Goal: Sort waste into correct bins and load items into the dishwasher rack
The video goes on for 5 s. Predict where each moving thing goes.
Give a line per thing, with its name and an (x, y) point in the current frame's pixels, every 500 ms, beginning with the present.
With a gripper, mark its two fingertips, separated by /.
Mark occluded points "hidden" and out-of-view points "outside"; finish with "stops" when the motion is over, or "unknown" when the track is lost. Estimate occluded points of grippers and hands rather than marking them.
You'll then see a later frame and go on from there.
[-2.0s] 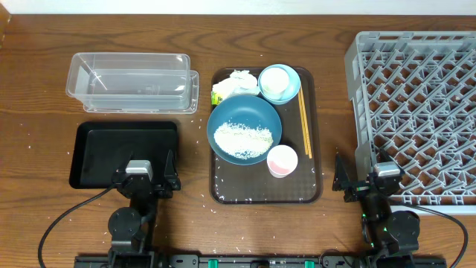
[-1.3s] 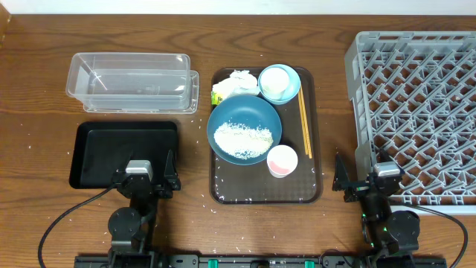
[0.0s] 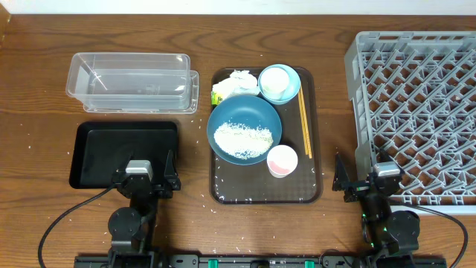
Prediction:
robot's right gripper: (337, 155)/(377, 150) (337, 155)/(377, 150) (338, 155)/(378, 150) (350, 147)/(397, 139) (370, 163)/(428, 154) (360, 142)/(414, 128) (306, 111)/(343, 84) (261, 151)/(286, 124) (256, 161)/(275, 145) (259, 161)/(278, 154) (260, 164)/(282, 157)

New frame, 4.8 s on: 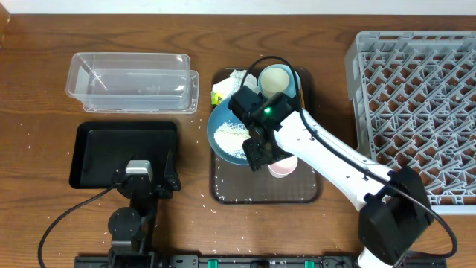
pink cup: (282, 161) (282, 161) (283, 161) (299, 140) (363, 86) (415, 59) (441, 58) (463, 64) (473, 78) (474, 87) (474, 95)
robot's right gripper: (257, 163)/(280, 155) (260, 166)/(277, 161) (267, 164)/(271, 163) (280, 151)/(280, 151) (348, 76)/(348, 76) (440, 44)/(440, 44) (447, 53)/(447, 53) outside outside outside outside

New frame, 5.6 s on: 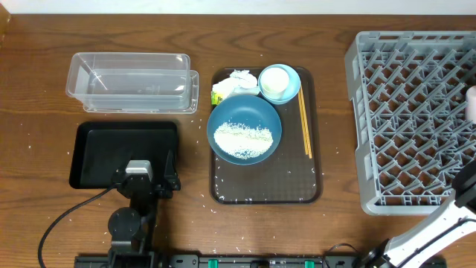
white cup: (275, 82) (275, 82) (275, 82) (275, 82) hidden hidden hidden hidden hidden (472, 73) (461, 84)
robot's right gripper: outside outside outside (379, 38)/(400, 49) (256, 65)/(287, 57) (251, 84)/(270, 77) (258, 90)/(268, 87) (264, 86)/(264, 86) (318, 49)/(318, 49) outside outside

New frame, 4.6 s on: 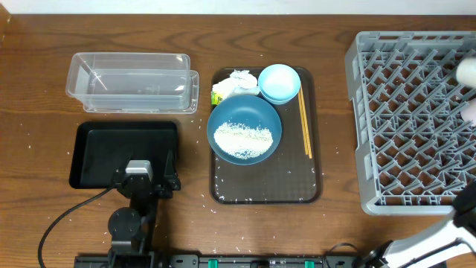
white cup: (472, 73) (459, 87) (450, 89) (431, 77) (440, 80) (443, 101) (438, 105) stops
robot's right gripper: outside outside (469, 86)/(469, 86) (444, 75)/(444, 75) (450, 84)/(450, 84) outside (468, 69)/(475, 78) (330, 65)/(347, 65) (306, 102)/(311, 101) (299, 120)/(308, 119) (295, 125)/(301, 124)

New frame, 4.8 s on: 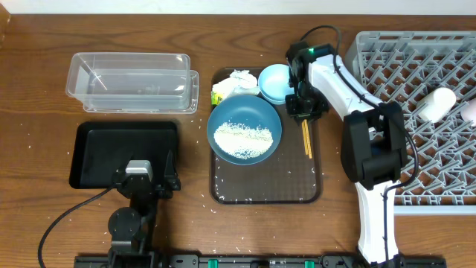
wooden chopstick: (303, 117) (297, 117) (298, 119) (324, 104) (357, 83) (370, 81) (369, 90) hidden (369, 90) (369, 90) hidden
wooden chopstick: (306, 120) (306, 120) (306, 120) (306, 120) (306, 120) (306, 120) (306, 120) (306, 120) (306, 120) (306, 120) (319, 99)
small light blue bowl: (279, 84) (279, 84) (271, 82) stops
crumpled white napkin: (237, 84) (237, 84) (228, 85) stops
robot's right gripper: (298, 124)/(305, 123) (293, 125)/(300, 124) (299, 126)/(299, 126) (344, 77)/(344, 77) (384, 67)/(387, 67) (366, 76)/(379, 78) (338, 86)/(350, 88) (295, 111)/(307, 109) (297, 113)/(310, 112) (304, 117)/(304, 117) (324, 90)/(324, 90)

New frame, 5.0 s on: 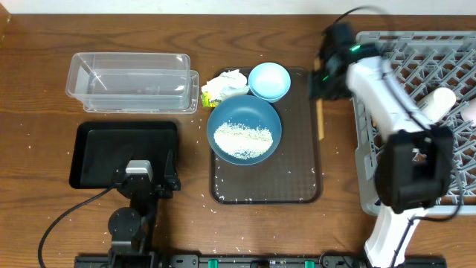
wooden chopstick: (319, 99) (389, 71) (381, 79) (373, 87) hidden hidden (370, 90) stops
small light blue bowl: (269, 82) (269, 82) (269, 82) (269, 82) (269, 82) (269, 82) hidden hidden hidden hidden (405, 52)
robot's right gripper: (324, 90)/(324, 90) (388, 69)/(388, 69) (367, 78)/(386, 80) (339, 77)/(355, 80) (274, 90)/(306, 85) (262, 65)/(294, 61) (232, 74)/(256, 70) (241, 83)/(253, 82) (251, 82)/(251, 82) (281, 53)/(281, 53) (399, 41)/(399, 41)

